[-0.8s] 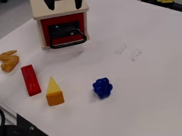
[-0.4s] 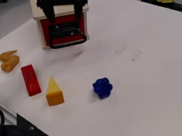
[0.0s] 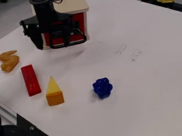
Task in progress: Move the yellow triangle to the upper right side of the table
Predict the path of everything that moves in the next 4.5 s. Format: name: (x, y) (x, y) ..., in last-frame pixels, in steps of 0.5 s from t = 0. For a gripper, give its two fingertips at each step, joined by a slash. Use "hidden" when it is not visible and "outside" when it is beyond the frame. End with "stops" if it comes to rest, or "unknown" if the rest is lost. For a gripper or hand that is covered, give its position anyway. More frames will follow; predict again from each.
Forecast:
yellow cheese wedge: (55, 93) (55, 93) (55, 93) (51, 94) (57, 81) (69, 61) (97, 40) (115, 46) (121, 49) (122, 50)
black robot gripper: (41, 49)/(67, 47) (43, 72)/(68, 70) (41, 89)/(66, 87) (42, 97)/(60, 96) (49, 84)/(66, 84) (62, 63)/(78, 64) (90, 42)/(106, 43) (108, 47)/(122, 48) (114, 50)/(129, 52) (113, 49)/(132, 50)

